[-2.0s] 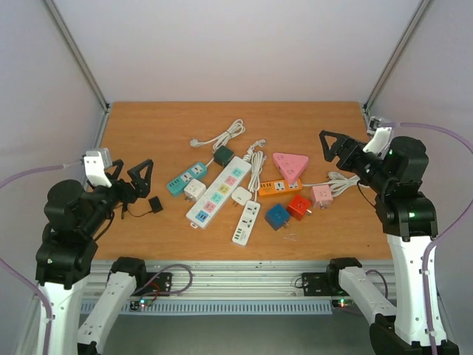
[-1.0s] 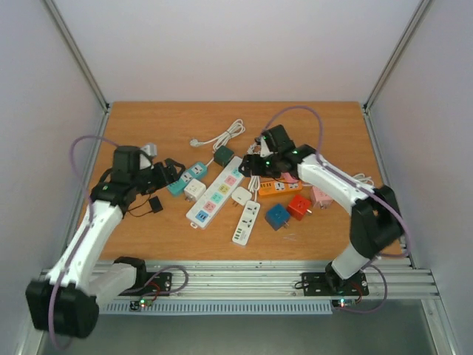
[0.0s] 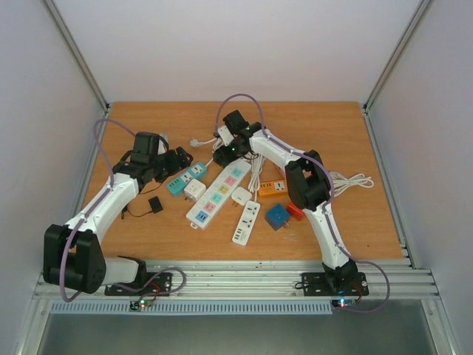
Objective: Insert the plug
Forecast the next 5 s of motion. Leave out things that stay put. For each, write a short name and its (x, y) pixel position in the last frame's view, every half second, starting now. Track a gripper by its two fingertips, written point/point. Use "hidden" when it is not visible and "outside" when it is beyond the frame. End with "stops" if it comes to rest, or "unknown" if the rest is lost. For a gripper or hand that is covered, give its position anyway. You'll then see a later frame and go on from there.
dark green cube plug: (223, 155) (220, 155) (221, 158) (226, 161) (227, 162) (226, 164) (224, 166) (220, 163) (214, 159) (213, 155) (227, 154)
robot's left gripper: (174, 168)/(192, 158) (172, 165)/(193, 154) (174, 162)/(194, 154) (195, 166)/(207, 154) (215, 174)/(220, 161) (221, 170)/(221, 158) (222, 171)/(220, 159) (215, 165)/(212, 149) (210, 168)/(207, 151) (208, 168)/(204, 149) (169, 166)/(180, 148)
robot's right gripper: (217, 164)/(227, 154) (215, 163)/(225, 155) (212, 155)/(223, 152) (223, 159)/(230, 164) (226, 161)/(230, 168) (225, 166)/(228, 174) (223, 169)/(229, 179) (227, 179)/(242, 165) (204, 174)/(221, 150) (202, 163)/(213, 149) (224, 154)/(234, 141)

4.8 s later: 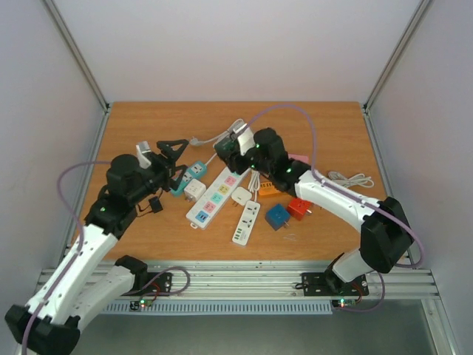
dark green cube plug: (225, 149) (230, 163) (236, 165) (238, 166) (239, 166) (238, 167) (238, 169) (237, 170) (236, 170) (239, 164) (244, 158)
white cube plug: (194, 190) (194, 190) (194, 190) (194, 190) (194, 190) (194, 190) (194, 190) (194, 190) (194, 190) (190, 186) (183, 182)
long white power strip with coloured sockets: (219, 192) (219, 192) (219, 192) (219, 192) (219, 192) (219, 192) (219, 193) (220, 194) (219, 193) (222, 185) (225, 175)
teal power strip: (186, 178) (186, 178) (186, 178) (186, 178) (186, 178) (186, 178) (186, 178) (186, 178) (186, 178) (183, 174) (179, 169)
robot's left gripper: (185, 166)/(187, 142) (145, 172)/(172, 168) (144, 176)/(173, 178) (143, 181)/(171, 183) (140, 181)/(169, 181) stops
robot's right gripper: (218, 156)/(229, 143) (223, 169)/(231, 158) (229, 170)/(237, 160) (232, 174)/(239, 163) (232, 172)/(239, 161) (232, 174)/(239, 162) (234, 177)/(240, 166) (233, 179)/(240, 167) (233, 178)/(240, 166) (241, 161)/(251, 151) (243, 158)/(255, 150)

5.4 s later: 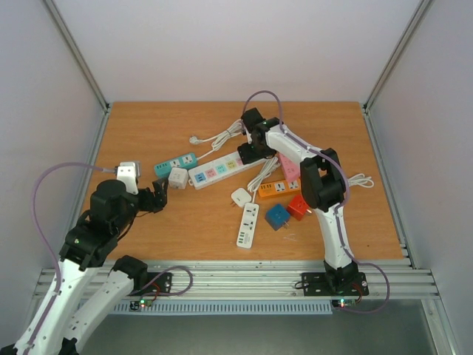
white cube plug: (178, 178) (178, 178) (178, 178) (178, 178) (178, 178) (187, 170) (193, 164) (194, 176) (194, 189) (195, 187) (199, 186)
robot's left gripper: (138, 180)/(167, 179) (146, 187)/(173, 182) (163, 191)/(188, 185) (162, 180)/(186, 178) (169, 181)/(186, 180) (175, 171)/(191, 171) (184, 166)/(199, 169) (187, 179)/(199, 189) (188, 183)/(197, 199) (189, 187)/(198, 203) (183, 179)/(199, 206)
robot's right gripper: (244, 163)/(261, 153) (251, 155)/(273, 148) (250, 191)/(268, 187) (247, 197)/(264, 194) (246, 200)/(262, 196) (242, 194)/(257, 191) (239, 180)/(252, 175) (208, 180)/(224, 170) (188, 191)/(205, 181) (188, 198)/(202, 191) (191, 194)/(204, 187)

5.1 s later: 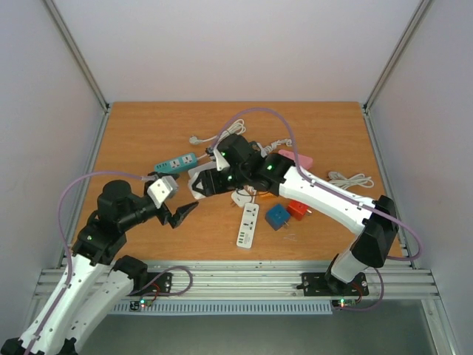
white cube plug: (200, 186) (228, 166) (229, 163) stops
robot's left gripper: (179, 176)/(197, 202) (152, 162)/(181, 178) stops
robot's right gripper: (194, 190)/(207, 183) (221, 170)/(233, 162) (221, 168)/(233, 159) (225, 163)/(237, 154) (223, 165)/(235, 156) (223, 166)/(235, 157) stops

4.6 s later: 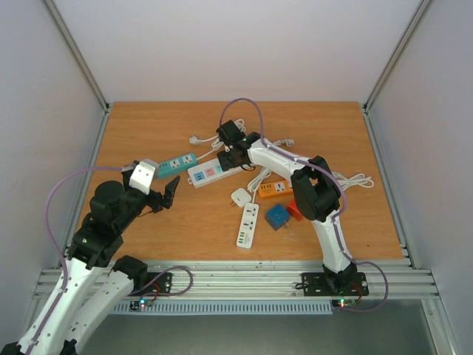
red cube plug: (299, 207) (299, 207) (299, 207) (299, 207) (299, 207) (299, 207) (297, 208) (266, 191) (230, 175) (207, 161) (203, 157)
robot's left gripper: (150, 163)/(179, 177) (151, 163)/(180, 177) (150, 164)/(180, 177) (146, 161)/(176, 169) (151, 163)/(180, 174) (155, 164)/(183, 177) (153, 163)/(181, 176) (157, 162)/(183, 172) (189, 176)/(201, 173) (197, 170)/(197, 160) (196, 170)/(195, 156)
robot's right gripper: (224, 167)/(236, 159) (226, 168)/(238, 160) (230, 165)/(250, 154) (277, 187)/(301, 183) (287, 200)/(312, 203) (288, 201)/(310, 207) (289, 203)/(306, 209) (271, 188)/(286, 193) (226, 181)/(235, 180) (210, 163)/(218, 164) (207, 158)/(213, 161)

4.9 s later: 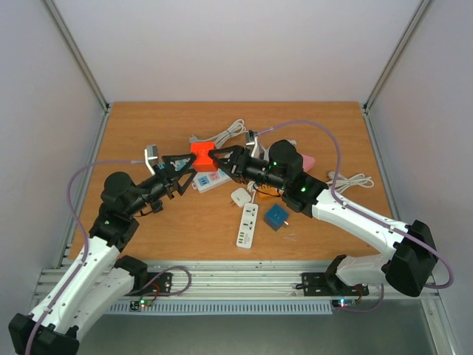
red cube plug: (203, 157) (203, 158) (205, 163) (211, 181) (208, 191) (207, 192) (219, 180) (217, 172) (213, 170) stops
robot's left gripper: (196, 170)/(195, 156) (198, 168)/(198, 156) (200, 171)/(201, 163) (202, 187)/(209, 182) (200, 196)/(208, 191) (190, 195)/(203, 188) (140, 190)/(164, 189) (139, 198)/(165, 198) stops
robot's right gripper: (208, 158)/(214, 162) (208, 160)/(214, 163) (209, 166)/(220, 167) (213, 199)/(225, 172) (205, 208)/(211, 179) (205, 205)/(208, 185) (213, 187)/(224, 173) (212, 178)/(224, 168) (207, 178)/(219, 168) stops

